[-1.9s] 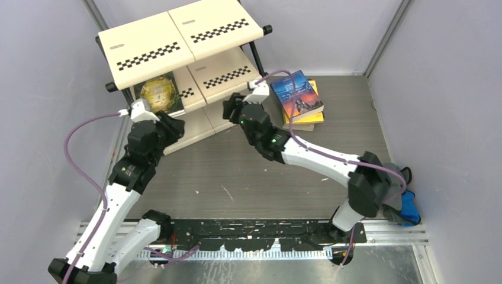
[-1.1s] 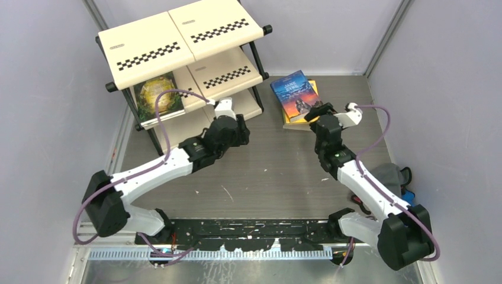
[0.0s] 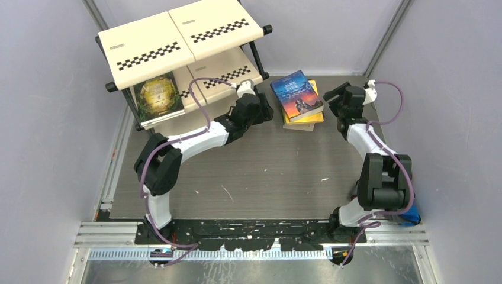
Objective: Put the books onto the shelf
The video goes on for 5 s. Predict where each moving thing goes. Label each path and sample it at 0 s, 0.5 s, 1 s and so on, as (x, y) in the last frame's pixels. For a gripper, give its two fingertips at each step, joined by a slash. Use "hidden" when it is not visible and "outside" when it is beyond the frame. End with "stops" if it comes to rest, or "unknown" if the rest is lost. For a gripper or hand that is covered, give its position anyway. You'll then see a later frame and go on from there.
robot's left gripper: (258, 113)/(272, 110) (264, 109)/(277, 106) (268, 102)/(281, 99) (273, 99)/(285, 95) (276, 97)/(287, 93) (275, 101)/(287, 96) (275, 101)/(288, 95) (276, 100)/(289, 93) (279, 110)/(292, 103) (278, 109)/(291, 102) (282, 106)/(293, 101)
robot's right gripper: (326, 94)/(335, 106) (315, 91)/(325, 102) (311, 93)/(321, 103) stops

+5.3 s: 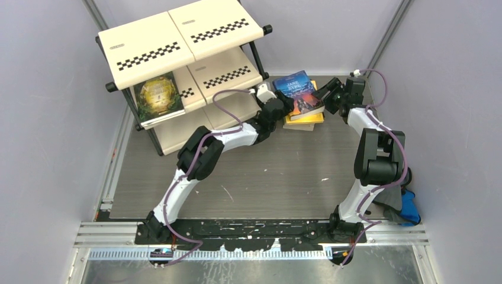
blue Jane Eyre book: (299, 95) (299, 95) (300, 97) (298, 101) (296, 103) (295, 105) (295, 106) (294, 106) (294, 107) stops
robot's left gripper: (284, 104)/(293, 100) (285, 104)/(292, 100) (285, 104)/(291, 101) (283, 107)/(289, 104) (281, 111)/(288, 109) (281, 112)/(288, 110) (281, 112)/(288, 110) (281, 112)/(287, 110) (280, 114)/(287, 112) (280, 115)/(286, 113) (276, 119)/(285, 117)
robot's right gripper: (312, 94)/(320, 104) (312, 94)/(320, 103) (313, 95)/(322, 105) (317, 101)/(327, 112) (321, 108)/(331, 121) (315, 119)/(323, 133) (308, 117)/(316, 130) (304, 114)/(312, 127) (302, 116)/(308, 126) (303, 118)/(307, 125) (303, 120)/(306, 124)

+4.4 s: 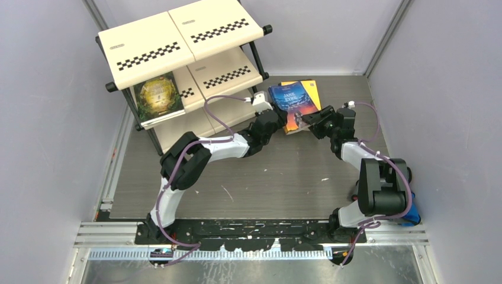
blue Jane Eyre book: (293, 107) (294, 110) (294, 113) (296, 115) (299, 116) (293, 117) (280, 124) (275, 122) (270, 112) (259, 95) (246, 84)
robot's left gripper: (280, 114)/(286, 113) (276, 119)/(285, 116) (271, 120)/(282, 117) (262, 121)/(273, 118) (253, 123)/(265, 120) (243, 128)/(254, 125) (228, 131)/(240, 128) (220, 136)/(232, 133) (215, 136)/(226, 133) (208, 140)/(219, 136) (204, 142)/(216, 139)
robot's right gripper: (303, 117)/(307, 125) (303, 119)/(306, 124) (305, 122)/(307, 126) (308, 121)/(311, 126) (310, 123)/(313, 127) (304, 125)/(308, 129) (291, 129)/(295, 133) (289, 128)/(293, 131) (287, 118)/(291, 122) (274, 97)/(278, 101) (261, 90)/(265, 94)

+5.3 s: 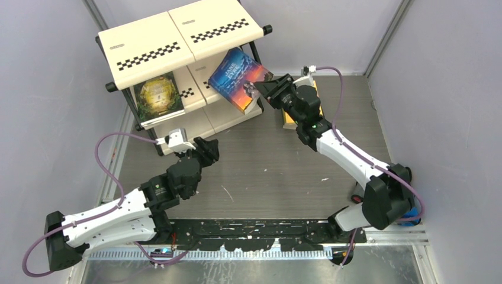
blue Jane Eyre book: (240, 79) (235, 74) (230, 68) stops
robot's left gripper: (204, 143)/(216, 139) (204, 144)/(217, 141) (203, 144)/(216, 141) (201, 144)/(213, 141) (199, 144)/(211, 141) (198, 144)/(211, 141) (198, 143)/(211, 140) (196, 137)/(209, 134) (189, 138)/(203, 135) stops
robot's right gripper: (256, 83)/(259, 87) (249, 78)/(253, 82) (243, 73)/(247, 77) (241, 71)/(245, 75) (242, 67)/(249, 74) (242, 68)/(251, 76) (249, 66)/(260, 75) (244, 81)/(245, 81) (216, 97)/(216, 97) (212, 92)/(212, 92) (214, 82)/(214, 82)

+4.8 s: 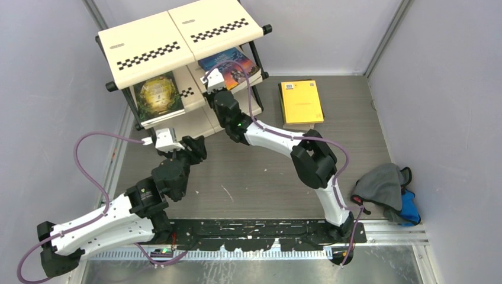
blue Jane Eyre book: (230, 65) (231, 65) (234, 65) (235, 64) (237, 63) stops
robot's left gripper: (188, 138)/(202, 135) (188, 138)/(202, 135) (189, 138)/(203, 135) (192, 138)/(206, 135) (193, 138)/(207, 136) (194, 138)/(209, 136) (189, 137)/(204, 134) (189, 135)/(205, 132) (202, 136)/(222, 135) (207, 130)/(231, 130) (202, 114)/(227, 116)
robot's right gripper: (212, 86)/(212, 86) (215, 77)/(215, 77) (215, 72)/(215, 72) (216, 68)/(216, 68) (218, 66)/(218, 66) (220, 65)/(222, 65) (217, 74)/(222, 72) (226, 97)/(240, 94) (277, 112)/(294, 117) (296, 121)/(307, 131) (300, 120)/(308, 132)

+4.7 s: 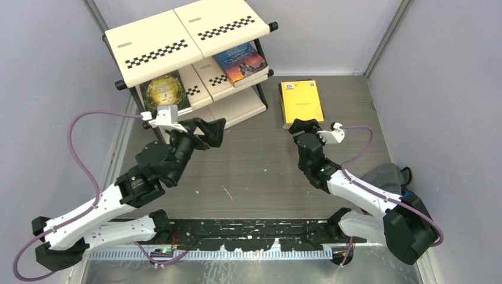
robot's left gripper: (201, 118)/(225, 119) (207, 116)/(233, 120) (211, 121)/(237, 126) (213, 123)/(238, 128) (214, 125)/(239, 129) (225, 130)/(249, 134) (242, 136)/(265, 141) (263, 132)/(285, 136) (270, 115)/(290, 116) (274, 114)/(292, 112) (278, 112)/(294, 110)
robot's right gripper: (298, 120)/(307, 131) (298, 121)/(305, 133) (300, 116)/(304, 128) (301, 114)/(303, 123) (303, 120)/(303, 122) (305, 126)/(305, 127) (324, 107)/(328, 116) (330, 112)/(333, 119) (328, 98)/(329, 100) (322, 99)/(322, 100) (319, 98)/(319, 100)

